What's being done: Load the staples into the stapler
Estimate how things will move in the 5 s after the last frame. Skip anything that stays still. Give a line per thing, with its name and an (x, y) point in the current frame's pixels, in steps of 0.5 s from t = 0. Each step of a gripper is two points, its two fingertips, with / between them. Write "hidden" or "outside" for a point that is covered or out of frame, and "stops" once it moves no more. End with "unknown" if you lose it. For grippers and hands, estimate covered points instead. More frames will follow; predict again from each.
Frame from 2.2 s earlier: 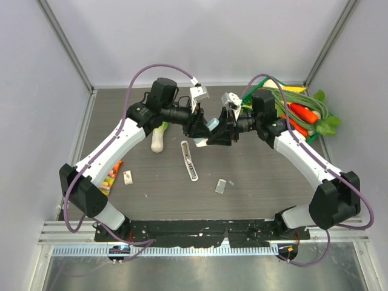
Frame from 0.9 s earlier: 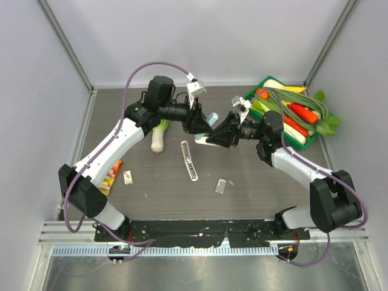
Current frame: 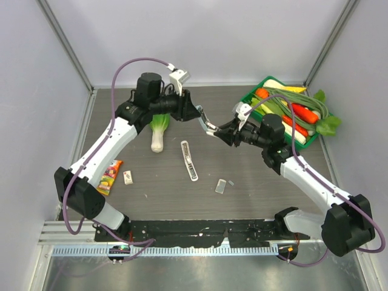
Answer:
light blue stapler: (209, 126) (214, 130) (217, 133) (218, 134) (218, 134) (218, 134) (219, 135) (217, 141) stops
robot's left gripper: (197, 111)/(200, 113) (193, 102)/(200, 105) (199, 108)/(207, 115) (201, 115)/(208, 122) (202, 117)/(207, 123) (206, 120)/(208, 123) (205, 119)/(209, 122) (209, 125)/(213, 129) stops
robot's right gripper: (215, 132)/(218, 128) (220, 139)/(223, 134) (221, 140)/(224, 136) (223, 139)/(225, 135) (223, 140)/(226, 135) (224, 140)/(226, 135) (224, 140)/(227, 136) (221, 147)/(223, 141) (219, 148)/(221, 142) (213, 146)/(216, 141) (219, 148)/(221, 142)

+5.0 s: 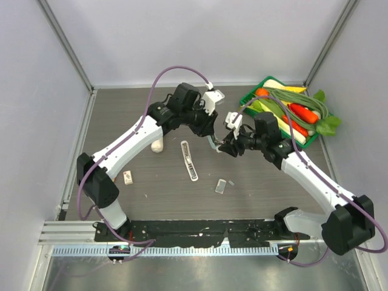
light blue stapler: (217, 144) (219, 140) (219, 134) (215, 137) (209, 141) stops
robot's left gripper: (209, 127)/(213, 131) (203, 123)/(206, 125) (204, 117)/(206, 118) (193, 107)/(196, 109) (201, 118)/(204, 121) (203, 119)/(207, 123) (204, 119)/(207, 123) (204, 119)/(208, 123) (204, 119)/(207, 123) (203, 119)/(208, 124) (202, 118)/(210, 126)
robot's right gripper: (219, 148)/(222, 142) (221, 146)/(224, 139) (224, 141)/(228, 134) (225, 152)/(229, 140) (223, 144)/(227, 132) (215, 141)/(220, 131) (210, 145)/(215, 135) (210, 145)/(214, 137) (210, 143)/(212, 140) stops

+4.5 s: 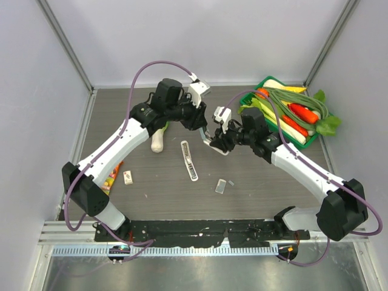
light blue stapler: (210, 141) (211, 142) (213, 143) (215, 145) (217, 145) (217, 143) (218, 141) (219, 142) (220, 145) stops
robot's left gripper: (203, 119)/(207, 123) (202, 118)/(209, 126) (199, 114)/(212, 128) (174, 102)/(191, 112) (129, 113)/(148, 118) (121, 124)/(140, 127) stops
robot's right gripper: (210, 143)/(213, 139) (211, 145)/(213, 141) (212, 144)/(215, 140) (215, 145)/(218, 141) (218, 147)/(221, 144) (218, 149)/(221, 146) (217, 145)/(220, 142) (220, 147)/(223, 145) (220, 150)/(223, 148) stops

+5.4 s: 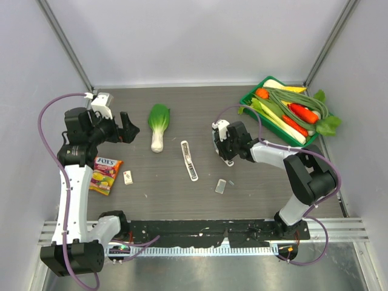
robot's left gripper: (118, 125)/(138, 128) (118, 126)/(138, 128) (118, 126)/(138, 129) (118, 129)/(138, 132) (118, 129)/(138, 133) (118, 129)/(138, 133) (122, 129)/(141, 133) (155, 127)/(169, 139) (153, 124)/(168, 137) stops
robot's right gripper: (220, 155)/(224, 151) (220, 156)/(226, 151) (227, 158)/(232, 152) (232, 180)/(235, 175) (233, 184)/(235, 179) (233, 183)/(235, 181) (233, 182)/(233, 182) (229, 170)/(229, 170) (231, 183)/(234, 177) (230, 186)/(233, 179) (230, 184)/(232, 180)

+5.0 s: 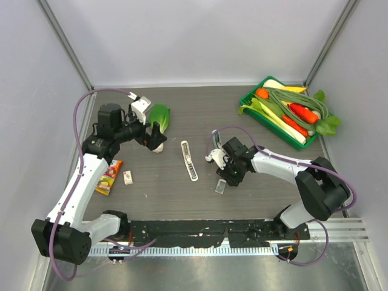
robot's left gripper: (151, 124)/(167, 137) (151, 124)/(166, 137) (165, 125)/(176, 142) (195, 137)/(192, 161) (210, 151)/(204, 169) (216, 155)/(211, 171) (218, 160)/(215, 170) (217, 162)/(216, 166) (217, 163)/(216, 165) (217, 164)/(217, 166) (214, 167)/(214, 168)
robot's right gripper: (230, 185)/(232, 180) (231, 183)/(232, 181) (228, 172)/(230, 170) (216, 159)/(217, 158) (217, 162)/(218, 161) (218, 165)/(218, 164) (218, 164)/(218, 163) (219, 164)/(219, 163) (219, 164)/(219, 163) (221, 162)/(221, 160) (226, 165)/(227, 161)

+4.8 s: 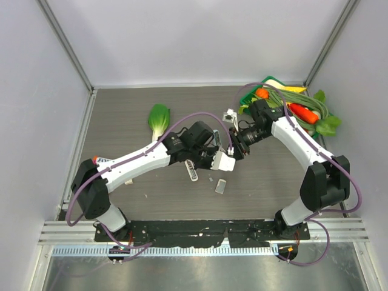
robot's left gripper: (215, 166)/(215, 167) (213, 168)/(213, 170) (213, 174)/(212, 178) (198, 153)/(197, 172) (165, 155)/(170, 177) (165, 156)/(170, 177) (165, 156)/(170, 177) stops
robot's right gripper: (223, 162)/(224, 159) (228, 168)/(229, 164) (230, 168)/(232, 163) (222, 171)/(224, 166) (214, 173)/(217, 169) (213, 177)/(215, 174) (213, 177)/(213, 176) (212, 178)/(214, 173) (212, 182)/(215, 175) (211, 180)/(213, 175) (211, 180)/(212, 178)

